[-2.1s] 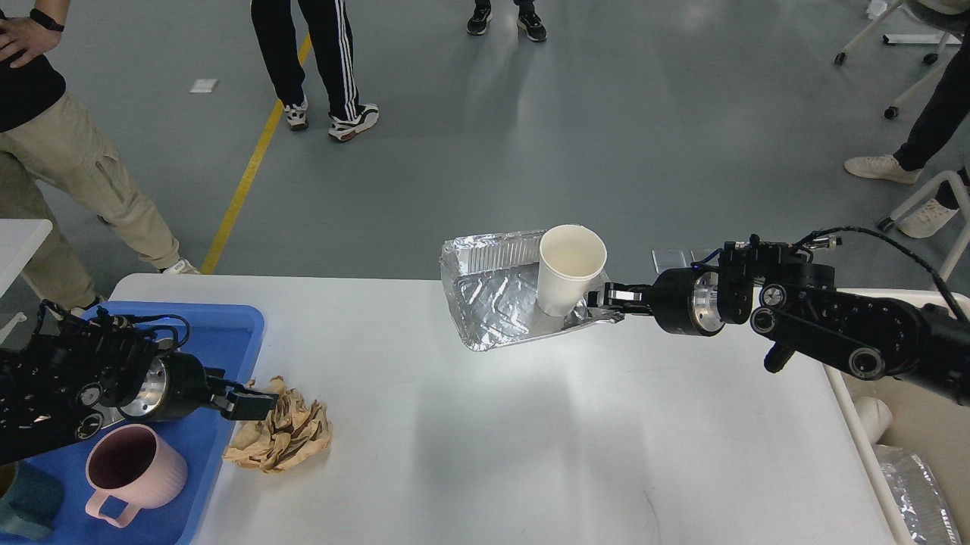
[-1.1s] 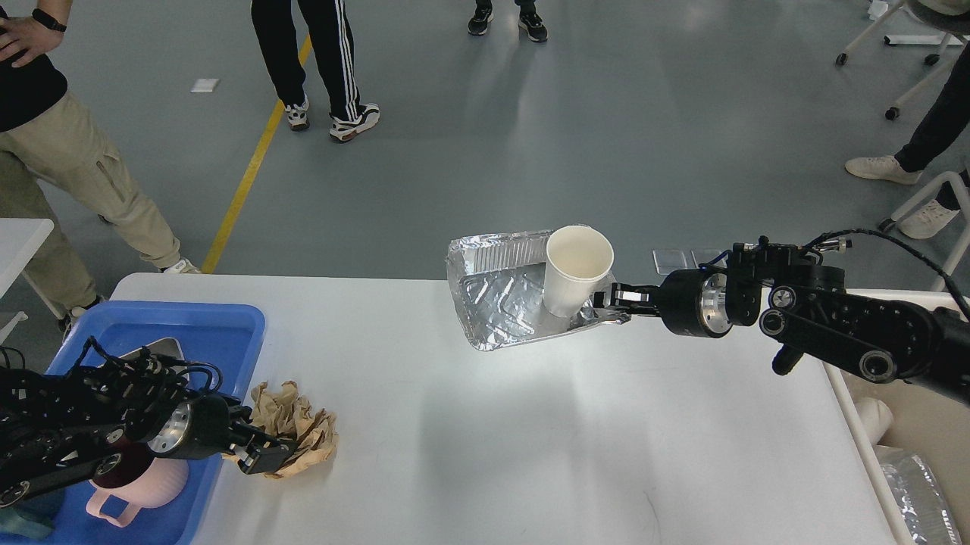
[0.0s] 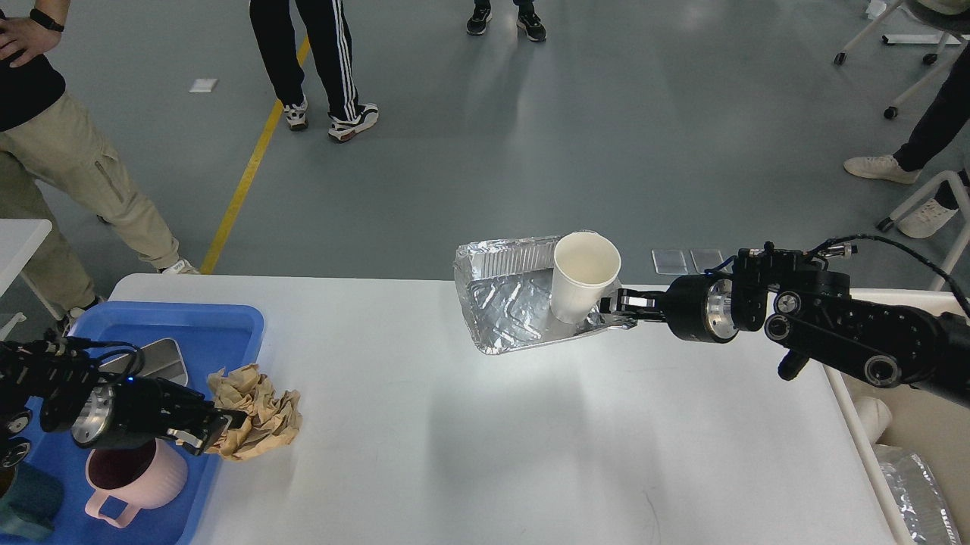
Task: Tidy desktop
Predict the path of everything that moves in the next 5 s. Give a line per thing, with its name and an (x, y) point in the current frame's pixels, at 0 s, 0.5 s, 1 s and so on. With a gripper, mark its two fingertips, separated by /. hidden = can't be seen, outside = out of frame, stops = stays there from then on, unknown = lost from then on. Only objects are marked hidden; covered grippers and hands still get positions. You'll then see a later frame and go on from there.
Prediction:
crumpled brown paper: (252, 413) (206, 355) (200, 220) (342, 147) (426, 190) (494, 216) (531, 246) (521, 248) (523, 233) (531, 226) (537, 239)
aluminium foil tray: (537, 294) (535, 297) (536, 298) (534, 298) (535, 295) (534, 295) (536, 295) (537, 296) (542, 293) (545, 289) (557, 285)
white paper cup: (582, 276) (582, 283) (586, 285) (581, 286) (584, 283) (586, 282) (591, 279) (593, 279) (597, 276) (600, 273) (609, 270)
robot's left gripper: (244, 413)/(243, 413) (204, 355)/(202, 354) (206, 211)/(204, 210) (343, 143)/(341, 142) (434, 187)/(431, 185) (498, 215)/(495, 212) (533, 250)/(529, 246) (538, 269)/(511, 238) (551, 256)/(509, 218) (578, 244)/(534, 205) (581, 247)/(536, 206)
robot's right gripper: (597, 303)/(597, 303) (595, 307)/(595, 307) (597, 308)/(597, 308) (592, 308)/(592, 308) (592, 305)/(592, 305) (592, 304)/(592, 304) (596, 301)/(596, 301) (598, 300)/(598, 300) (601, 300)/(601, 300) (605, 294)/(605, 294) (615, 290)/(615, 290)

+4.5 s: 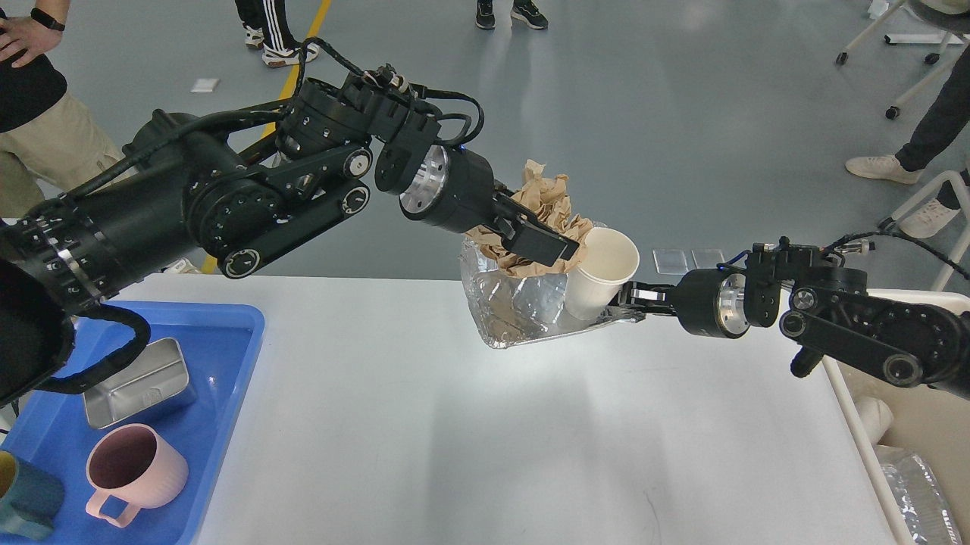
crumpled brown paper: (532, 226) (538, 240) (546, 273) (556, 284) (558, 291) (559, 292) (564, 294) (582, 294) (643, 262) (746, 263) (859, 273)
aluminium foil tray: (546, 289) (558, 284) (565, 283) (567, 288) (568, 292) (568, 292) (574, 295) (593, 295) (653, 267) (753, 270) (861, 282)
white paper cup: (600, 272) (610, 270) (618, 270) (620, 273) (620, 279) (621, 279) (626, 282) (645, 283) (714, 262) hidden hidden
robot's left gripper: (578, 244)/(534, 205) (577, 248)/(532, 208) (523, 234)/(477, 200) (423, 158)/(377, 146) (288, 124)/(246, 143) (173, 104)/(171, 160) (136, 145)/(163, 204) (53, 154)/(119, 208) (57, 189)/(131, 232) (55, 207)/(132, 248) (59, 214)/(136, 254)
robot's right gripper: (606, 293)/(606, 293) (615, 290)/(615, 290) (621, 293)/(621, 293) (623, 301)/(623, 301) (622, 303)/(622, 303) (624, 304)/(624, 304) (628, 306)/(628, 306) (650, 312)/(650, 312) (701, 299)/(701, 299) (802, 293)/(802, 293) (932, 330)/(932, 330)

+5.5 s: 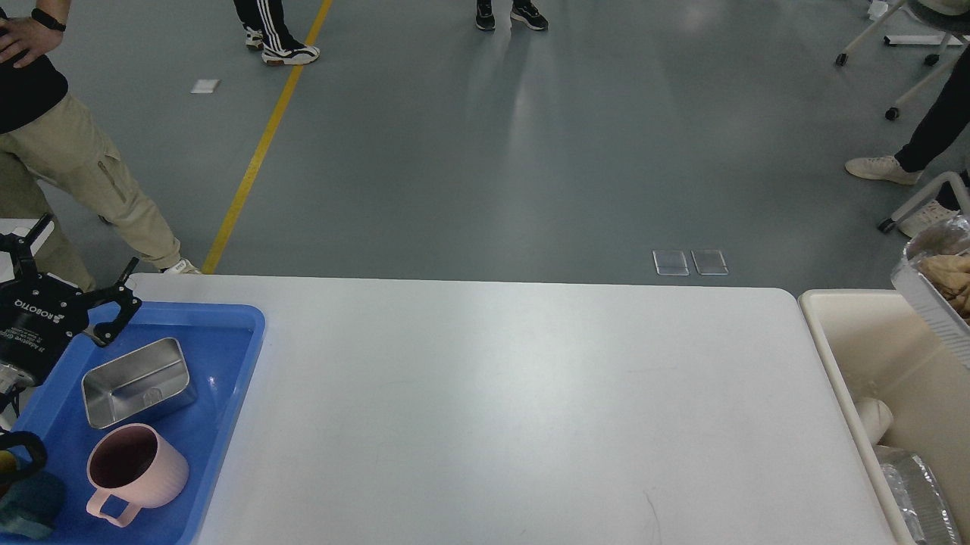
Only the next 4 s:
crumpled brown paper: (961, 283) (967, 305) (896, 377) (897, 457) (892, 461) stops
aluminium foil tray: (959, 292) (965, 316) (923, 426) (912, 494) stops
white paper cup: hidden hidden (909, 450) (915, 501) stops
robot's left gripper: (61, 216)/(137, 257) (60, 224)/(136, 265) (62, 230)/(137, 270) (64, 232)/(139, 272) (65, 235)/(139, 275) (68, 239)/(141, 280) (68, 240)/(141, 281) (63, 250)/(136, 290) (61, 251)/(135, 290)
robot's right gripper: outside outside outside outside outside (950, 276)/(948, 335) (850, 162)/(823, 220) (826, 125)/(774, 181) (714, 199)/(658, 241)

